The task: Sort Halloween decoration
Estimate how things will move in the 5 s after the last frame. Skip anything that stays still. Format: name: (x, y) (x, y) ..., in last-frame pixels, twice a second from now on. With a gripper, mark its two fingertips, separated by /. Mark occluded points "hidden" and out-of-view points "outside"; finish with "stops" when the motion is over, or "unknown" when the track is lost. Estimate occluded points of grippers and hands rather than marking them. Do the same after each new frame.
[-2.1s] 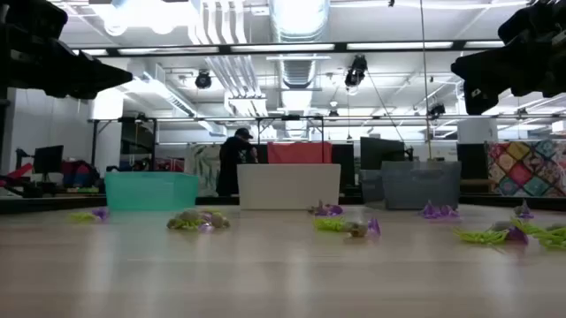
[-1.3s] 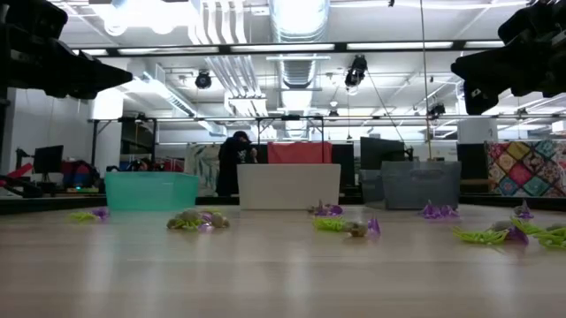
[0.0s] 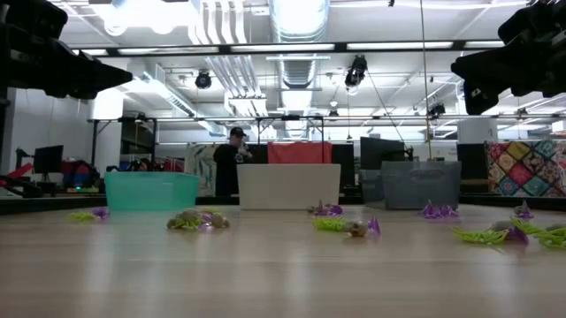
robot's left gripper: (129, 77)/(124, 76) (128, 41)/(124, 34) outside (143, 4)/outside (157, 18)/(154, 9) stops
robot's right gripper: (453, 80)/(451, 82) (450, 43)/(447, 47) (428, 99)/(427, 102) (436, 130)/(436, 134) (479, 143)/(481, 145) (485, 150)/(487, 151) (501, 165)/(507, 166) (506, 181)/(513, 179) (511, 196)/(517, 192) (520, 203)/(527, 197) (530, 207)/(536, 202)

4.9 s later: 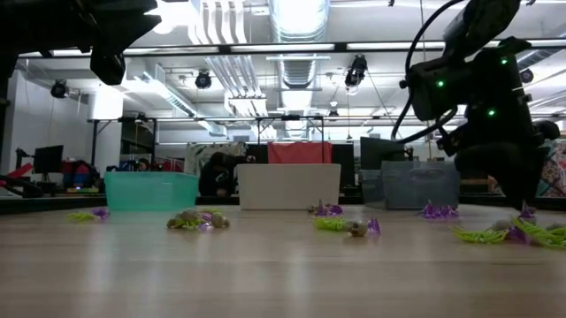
small gray skull: (520, 211) hidden hidden (451, 159) (341, 89) (296, 111) hidden hidden hidden hidden hidden
robot's left gripper: (160, 15)/(156, 5) (160, 15)/(156, 5) (160, 15)/(156, 5) (159, 13)/(156, 3) outside outside outside (175, 1)/outside (175, 8)/(179, 4) (178, 10)/(182, 7) (186, 22)/(190, 17)
robot's right gripper: (528, 206)/(534, 201) (532, 216)/(537, 212) (532, 214)/(533, 213) (473, 165)/(473, 165) (335, 84)/(336, 85) (296, 108)/(297, 108) (292, 153)/(292, 153) (298, 173)/(298, 173) (298, 182)/(299, 181) (294, 164)/(297, 164) (301, 107)/(303, 109)

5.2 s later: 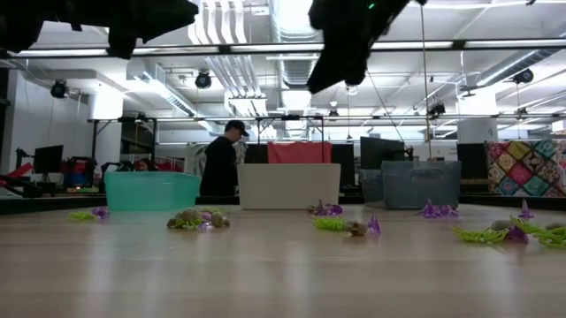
robot's left gripper: (195, 16)/(197, 10) (205, 40)/(204, 36) (190, 103)/(187, 101) (187, 150)/(184, 151) (195, 190)/(193, 200) (197, 206)/(197, 218) (192, 215)/(194, 223) (186, 217)/(188, 223) (187, 217)/(188, 223) (188, 218)/(188, 221) (190, 211)/(191, 213)
robot's right gripper: (314, 86)/(315, 89) (339, 71)/(338, 76) (341, 63)/(338, 68) stops

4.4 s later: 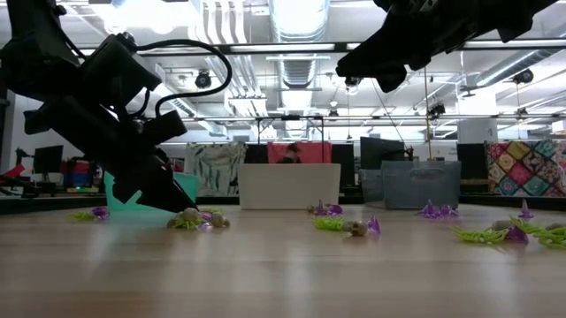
green plastic spider: (208, 212) (204, 209) (202, 207) (206, 210) (209, 213) (209, 213) (209, 213) (214, 201) (240, 160) (295, 179) (349, 197)
green plastic spider: (210, 212) (212, 212) (214, 211) (221, 211) (226, 211) stops
robot's left gripper: (188, 218)/(188, 221) (191, 213)/(191, 214) (194, 196)/(194, 196) (196, 186)/(195, 186) (205, 193)/(204, 193) (205, 209)/(205, 214) (206, 223)/(206, 227) (209, 206)/(209, 207) (242, 130)/(242, 129) (305, 86)/(306, 85) (362, 95)/(364, 94)
robot's right gripper: (340, 67)/(339, 71) (340, 67)/(339, 71) (340, 67)/(339, 71) (339, 65)/(338, 69) (323, 85)/(322, 88) (320, 80)/(319, 83) (320, 80)/(319, 83) (320, 80)/(319, 83) (342, 40)/(341, 45) outside outside

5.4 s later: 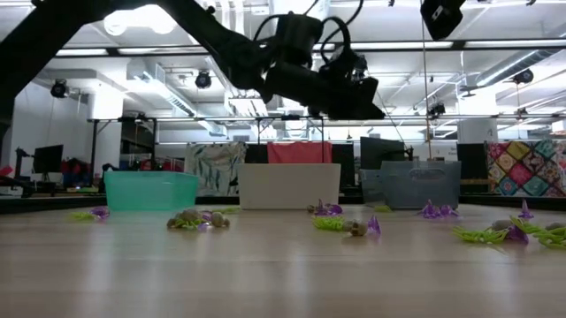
robot's left gripper: (377, 113)/(380, 113) (353, 91)/(355, 91) (297, 47)/(298, 45) (265, 44)/(266, 42) (240, 31)/(241, 30) (239, 29)/(239, 27) (234, 27)/(235, 26) (220, 15)/(221, 14) (220, 16)/(221, 15) stops
robot's right gripper: outside (397, 46)/(397, 51) (379, 115)/(382, 119) (388, 162)/(389, 163) (383, 176)/(383, 176) (380, 181)/(380, 181) (377, 194)/(377, 194) (377, 198)/(377, 198) (377, 203)/(378, 203) (381, 209)/(381, 209) (378, 187)/(378, 187)

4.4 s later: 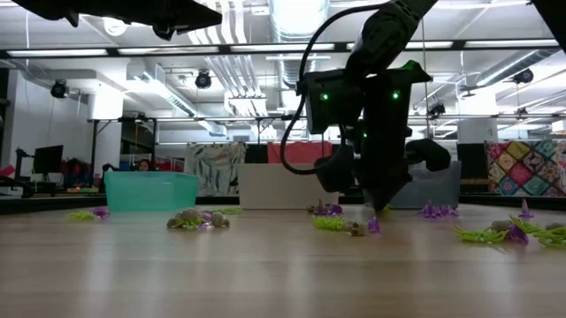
robot's left gripper: (220, 20)/(220, 19) (220, 20)/(220, 19) (222, 24)/(222, 23) (223, 24)/(223, 22) (223, 23)/(223, 21) (223, 23)/(223, 21) (223, 23)/(223, 21) (223, 21)/(223, 18) (223, 21)/(223, 18) (227, 20)/(227, 17) (242, 15)/(243, 11)
robot's right gripper: (380, 209)/(380, 209) (376, 188)/(376, 188) (376, 180)/(376, 180) (378, 183)/(383, 182) (381, 202)/(391, 197) (378, 206)/(387, 201) (383, 215)/(390, 209) (385, 214)/(387, 213) (383, 199)/(383, 199) (367, 141)/(367, 141) (384, 144)/(385, 144)

